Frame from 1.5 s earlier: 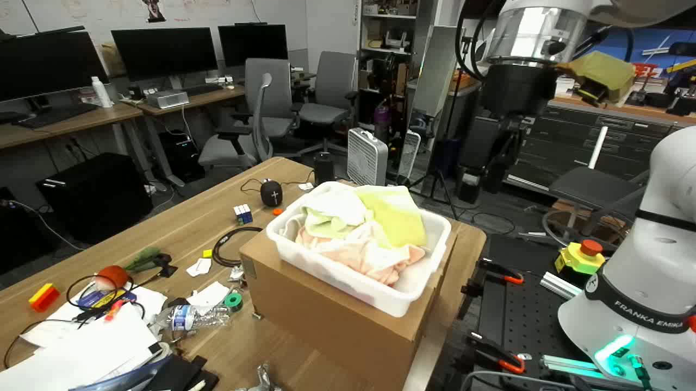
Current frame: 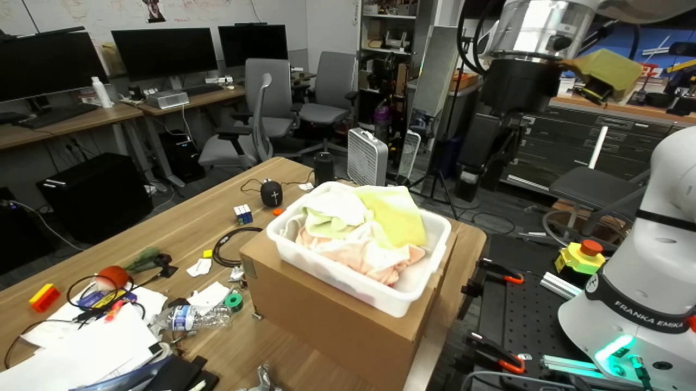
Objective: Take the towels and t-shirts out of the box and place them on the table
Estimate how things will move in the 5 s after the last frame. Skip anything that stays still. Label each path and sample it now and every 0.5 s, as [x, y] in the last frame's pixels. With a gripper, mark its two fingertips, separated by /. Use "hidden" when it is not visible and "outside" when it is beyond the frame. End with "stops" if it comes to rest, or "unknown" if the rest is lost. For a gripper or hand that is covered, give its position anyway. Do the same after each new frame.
gripper: [484, 188]/[463, 198] [473, 179]/[448, 188] [455, 161]/[422, 165] [429, 144]/[395, 154] [410, 140]/[382, 158] [398, 144]/[378, 164] [383, 153]/[366, 173] [367, 165]/[349, 184] [363, 175]/[344, 193] [363, 192]/[345, 211] [363, 207]/[346, 226]

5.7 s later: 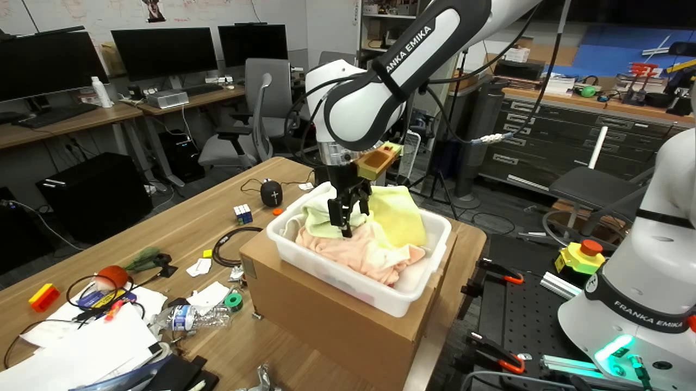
light green towel: [335, 215] [335, 216] [334, 215] [332, 214] [328, 207] [324, 192] [329, 177] [353, 199] [356, 207] [346, 217] [340, 239]
gripper: [365, 215]/[349, 235] [364, 217]/[350, 237] [358, 224]/[352, 232] [354, 225]/[352, 227] [346, 210]/[344, 212] [338, 185]/[335, 186] [340, 155]/[337, 156] [379, 188]/[376, 190] [393, 213]/[390, 215] [364, 171]/[360, 172] [356, 204]/[352, 206]

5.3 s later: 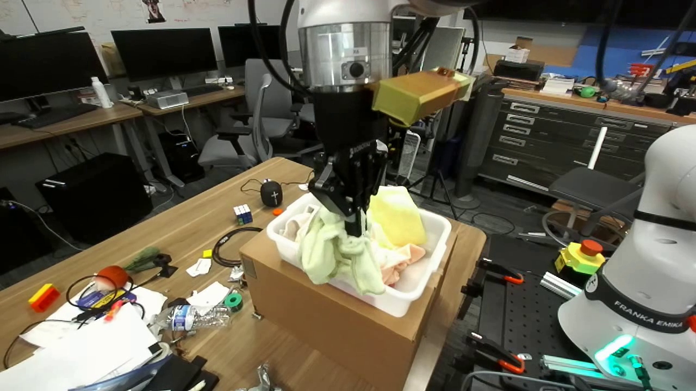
light green towel: [337, 251] [348, 271] [355, 248] [343, 235] [330, 263] [323, 304] [322, 340] [320, 376] [320, 383] stops
gripper: [358, 228]/[355, 231] [366, 248]/[364, 251] [369, 220]/[368, 222] [361, 195]/[359, 196] [349, 228]/[347, 231] [363, 249]/[359, 264] [367, 240]/[352, 288] [354, 225]/[326, 278] [344, 219]/[309, 269] [380, 172]/[347, 206] [418, 168]/[397, 201]

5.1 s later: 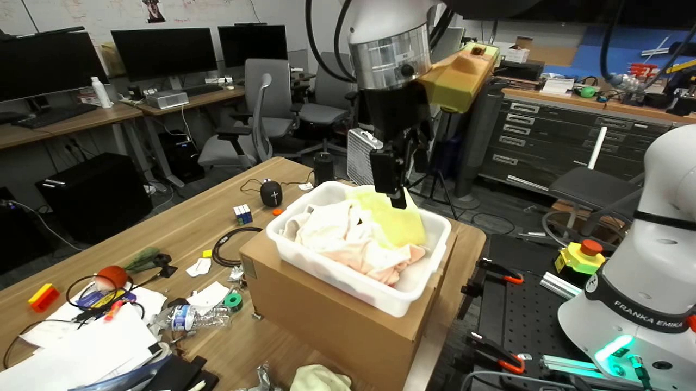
gripper: [420, 170]/[400, 203] [402, 155]/[388, 184] [366, 141]/[356, 163] [347, 154]/[337, 175] [346, 169]/[335, 190] [348, 186]/[336, 207] [354, 203]/[344, 224] [358, 214]/[350, 235] [361, 219]/[353, 239] [361, 227]/[356, 239] [359, 233]/[358, 235]

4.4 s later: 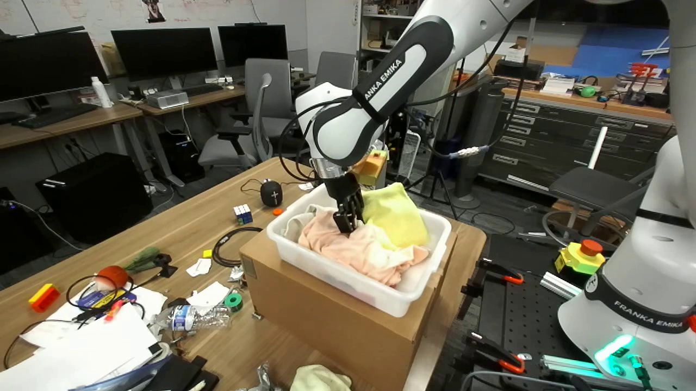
peach towel: [358, 245] [357, 245] [354, 243] [348, 238] [339, 227] [325, 216] [310, 214] [311, 279] [318, 364] hidden hidden
white t-shirt with navy lettering: [333, 237] [333, 237] [333, 236] [335, 234] [334, 230] [329, 225] [321, 225] [323, 290] hidden hidden hidden
gripper: [361, 226]/[356, 239] [359, 233]/[359, 235] [354, 227]/[352, 229] [349, 212]/[347, 214] [342, 192]/[340, 194] [336, 172]/[333, 174] [334, 171]/[330, 172] [360, 237]/[356, 241] [400, 380]/[397, 390] outside outside

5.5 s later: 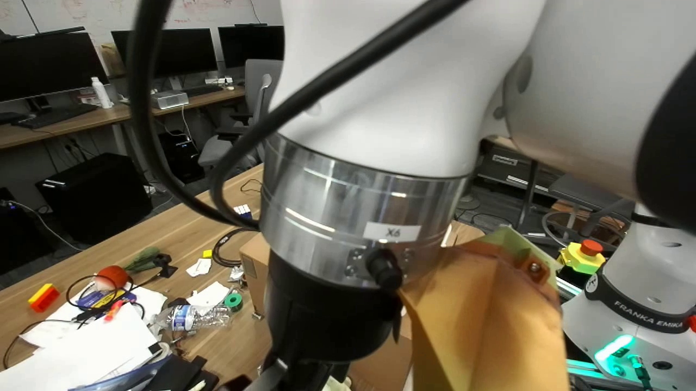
gripper: [329, 374]/outside [335, 362]/outside [321, 241]/[251, 266] [345, 123]/[297, 119] [366, 112]/[329, 114] [372, 128]/[344, 140] [366, 141]/[340, 154] [361, 151]/[335, 162] [358, 165]/[331, 176] [357, 176]/[328, 185] [358, 189]/[328, 197]

